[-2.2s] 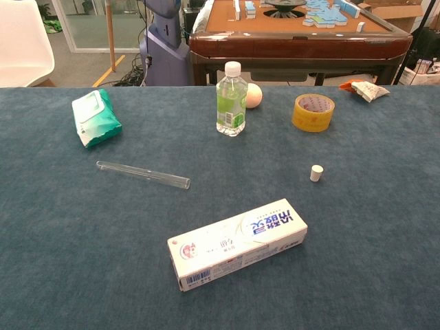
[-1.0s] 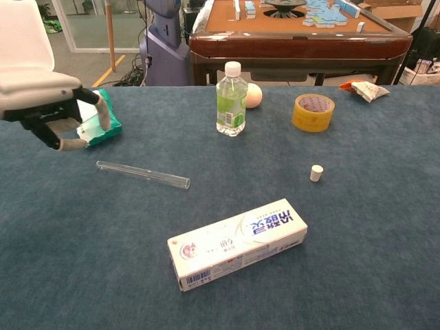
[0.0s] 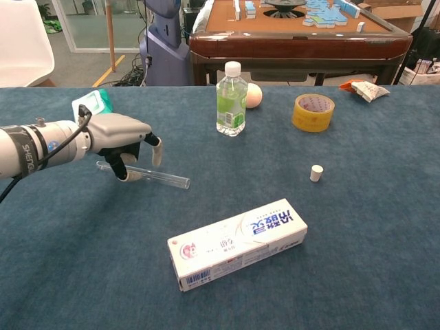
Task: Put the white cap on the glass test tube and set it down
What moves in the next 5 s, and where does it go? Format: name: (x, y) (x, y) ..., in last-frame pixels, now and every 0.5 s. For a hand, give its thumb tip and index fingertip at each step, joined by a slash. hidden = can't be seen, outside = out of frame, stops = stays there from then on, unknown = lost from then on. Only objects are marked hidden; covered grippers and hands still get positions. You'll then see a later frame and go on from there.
glass test tube: (144, 175) (144, 175) (142, 176) (143, 161) (130, 138) (115, 131) (108, 136) (109, 140) stops
left hand: (142, 176)/(156, 166) (143, 179)/(153, 171) (143, 181)/(151, 174) (145, 167)/(151, 158) (130, 144)/(138, 135) (114, 137)/(122, 128) (108, 142)/(116, 133) (109, 146)/(117, 136) stops
right hand: outside outside outside outside outside (380, 163)/(372, 141) (355, 168)/(351, 151) (330, 174)/(328, 162) (322, 175)/(320, 165) (318, 175)/(317, 167) (318, 175)/(317, 168)

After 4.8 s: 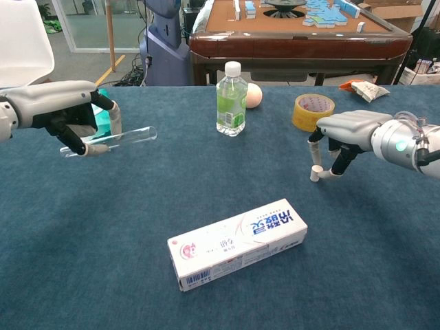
glass test tube: (109, 142) (108, 142) (109, 132) (128, 100) (148, 102) (166, 110) (172, 117) (173, 121) (175, 123) (174, 124) (170, 123)
white cap: (316, 173) (316, 173) (305, 162) (266, 72) (243, 39) (228, 60) (227, 66) (227, 72) (223, 78) (218, 84) (218, 89)
left hand: (109, 148)/(117, 138) (107, 148)/(115, 139) (109, 138)/(116, 129) (126, 107)/(134, 98) (146, 109)/(153, 100) (164, 118)/(170, 108) (170, 125)/(177, 115) (172, 128)/(178, 118) stops
right hand: (319, 175)/(318, 167) (316, 175)/(317, 168) (305, 164)/(306, 156) (270, 72)/(269, 60) (246, 41)/(247, 27) (230, 62)/(232, 48) (229, 67)/(230, 54) (229, 73)/(230, 61) (225, 79)/(226, 67) (220, 86)/(221, 73) (219, 93)/(221, 80)

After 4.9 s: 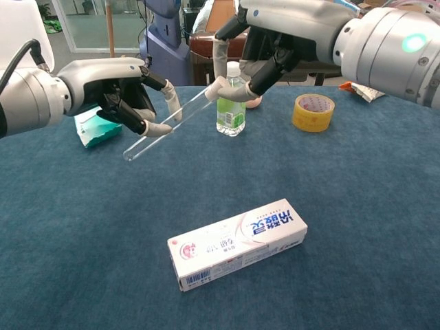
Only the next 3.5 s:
glass test tube: (170, 123) (170, 124) (164, 122) (141, 142) (136, 163) (138, 172) stops
white cap: (217, 89) (220, 92) (221, 108) (195, 142) (186, 169) (185, 179) stops
left hand: (171, 129)/(178, 120) (171, 129)/(177, 120) (166, 128)/(172, 118) (145, 148)/(150, 138) (140, 168)/(145, 159) (135, 171)/(146, 156) (87, 149)/(105, 124) (25, 122)/(43, 96)
right hand: (219, 92)/(221, 79) (220, 97)/(223, 83) (228, 113)/(206, 66) (297, 83)/(270, 28) (354, 76)/(326, 17) (395, 79)/(368, 22) (415, 81)/(390, 25) outside

